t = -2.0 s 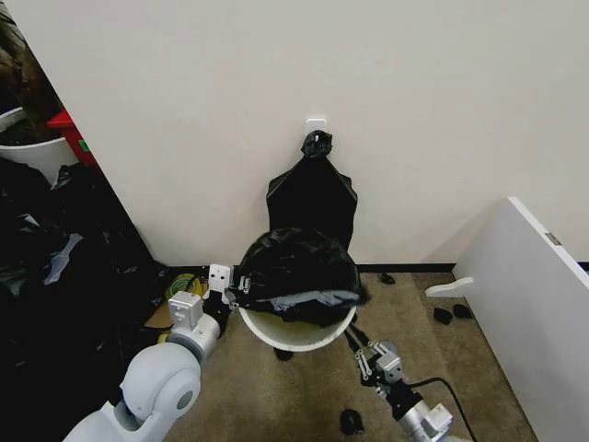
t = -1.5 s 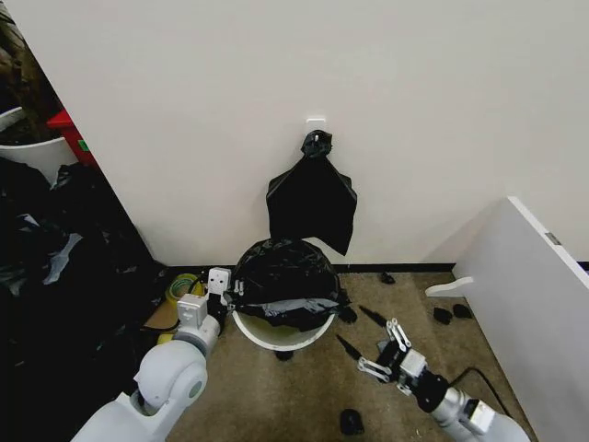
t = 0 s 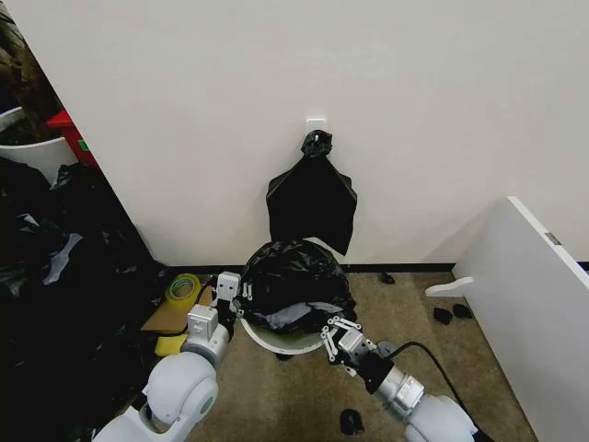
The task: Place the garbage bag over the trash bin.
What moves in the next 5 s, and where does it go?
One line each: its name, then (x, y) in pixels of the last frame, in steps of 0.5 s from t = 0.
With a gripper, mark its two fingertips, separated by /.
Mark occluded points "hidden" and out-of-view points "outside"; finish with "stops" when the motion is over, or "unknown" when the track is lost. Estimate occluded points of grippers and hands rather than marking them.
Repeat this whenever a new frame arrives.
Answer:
black garbage bag: (296, 286) (298, 299) (299, 294) (288, 285) (283, 280) (288, 280) (291, 282) (293, 280) (288, 278) (281, 277) (292, 283)
white round trash bin: (294, 298) (298, 295) (298, 292) (287, 283) (283, 280) (288, 280) (291, 281) (292, 280) (288, 279) (282, 277) (292, 283)
robot's left gripper: (248, 270)/(249, 270) (253, 269)/(254, 269) (250, 272)/(251, 272) (242, 263)/(243, 263) (234, 260)/(234, 260) (238, 259)/(239, 259) (242, 261)/(242, 261) (243, 261)/(243, 261) (246, 259)/(246, 259) (234, 262)/(234, 262) (242, 263)/(242, 263)
robot's right gripper: (305, 309)/(304, 310) (282, 386)/(282, 386) (316, 356)/(316, 356) (330, 344)/(330, 344) (341, 339)/(335, 354) (332, 320)/(315, 348) (327, 323)/(320, 334) (324, 334)/(324, 334) (336, 324)/(336, 324) (375, 298)/(362, 309) (336, 268)/(326, 271)

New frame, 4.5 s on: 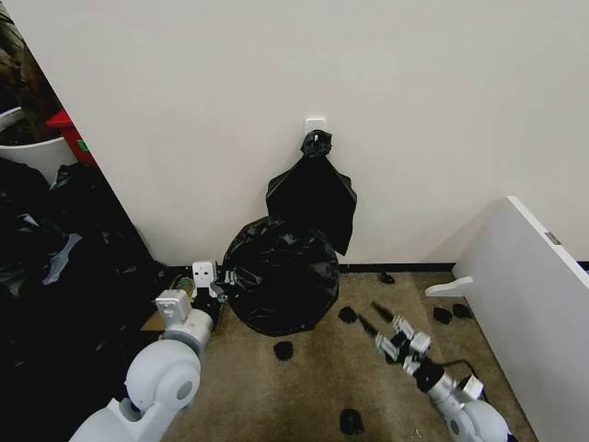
black garbage bag: (281, 276) (291, 283) (303, 289) (308, 294) (312, 298) (311, 297) (311, 299) (309, 298) (317, 301) stops
white round trash bin: (282, 277) (291, 282) (303, 288) (307, 292) (310, 294) (310, 293) (310, 293) (308, 291) (316, 292) stops
robot's left gripper: (233, 261)/(234, 261) (242, 262)/(242, 262) (255, 264)/(255, 264) (274, 273)/(275, 273) (274, 274)/(275, 274) (270, 272)/(270, 272) (269, 272)/(269, 272) (264, 269)/(265, 270) (273, 271)/(274, 271) (275, 272)/(275, 272) (278, 273)/(278, 273)
robot's right gripper: (372, 305)/(361, 316) (343, 266)/(331, 270) (314, 279)/(314, 279) (326, 273)/(325, 273) (323, 256)/(323, 256) (300, 288)/(300, 288) (311, 271)/(311, 271) (292, 281)/(292, 281) (308, 292)/(308, 292) (301, 278)/(300, 278) (307, 288)/(306, 288)

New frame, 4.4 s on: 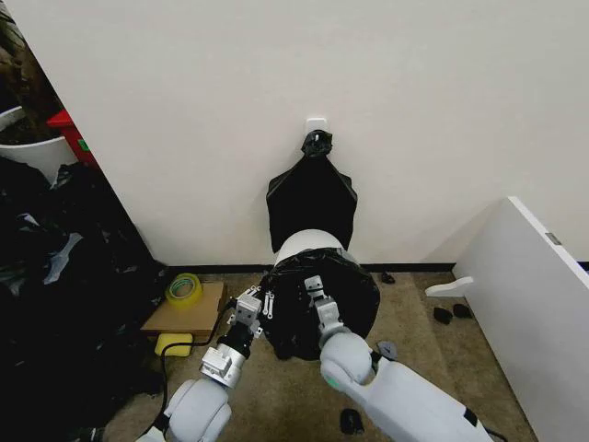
black garbage bag: (319, 302) (316, 301) (312, 301) (310, 301) (312, 306) (315, 312) (302, 301) (279, 291) (241, 266) (237, 264) (242, 267)
white round trash bin: (318, 293) (314, 293) (311, 293) (309, 293) (311, 296) (314, 300) (302, 294) (281, 291) (243, 267) (240, 266) (245, 270)
robot's left gripper: (275, 272)/(276, 272) (279, 274)/(279, 274) (264, 269)/(265, 269) (264, 270)/(265, 270) (268, 274)/(269, 274) (273, 279)/(274, 279) (258, 272)/(259, 272) (236, 277)/(236, 277) (200, 274)/(200, 273) (196, 280)/(197, 280) (207, 284)/(207, 284)
robot's right gripper: (303, 274)/(303, 274) (305, 287)/(305, 287) (291, 274)/(290, 274) (317, 262)/(317, 262) (301, 269)/(301, 269) (315, 256)/(315, 256) (288, 268)/(288, 268) (265, 290)/(255, 302) (324, 263)/(290, 280) (318, 270)/(282, 288) (322, 266)/(287, 282)

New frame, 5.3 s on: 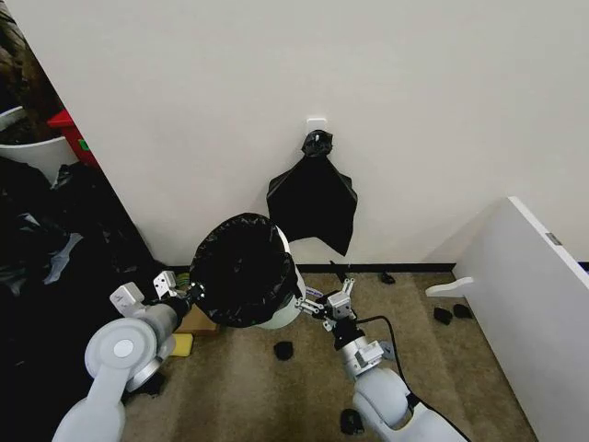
black garbage bag: (245, 270) (250, 270) (256, 271) (259, 282) (262, 300) (264, 319) (266, 304) (269, 289) (275, 303) (282, 329) (278, 335)
white round trash bin: (248, 273) (253, 272) (258, 272) (264, 282) (269, 299) (274, 317) (273, 304) (271, 291) (276, 304) (282, 329) (278, 336)
robot's left gripper: (206, 284)/(207, 283) (209, 281)/(209, 281) (204, 272)/(204, 272) (227, 268)/(227, 268) (236, 276)/(237, 277) (241, 277)/(242, 278) (238, 273)/(239, 273) (231, 262)/(231, 262) (234, 296)/(235, 296) (239, 321)/(242, 320) (222, 322)/(242, 316)
robot's right gripper: (328, 263)/(294, 277) (335, 271)/(301, 282) (338, 269)/(305, 286) (369, 230)/(339, 246) (344, 249)/(318, 279) (332, 252)/(305, 277) (341, 249)/(312, 273) (386, 210)/(353, 223) (464, 171)/(419, 176) (435, 190)/(394, 196) (435, 191)/(394, 196)

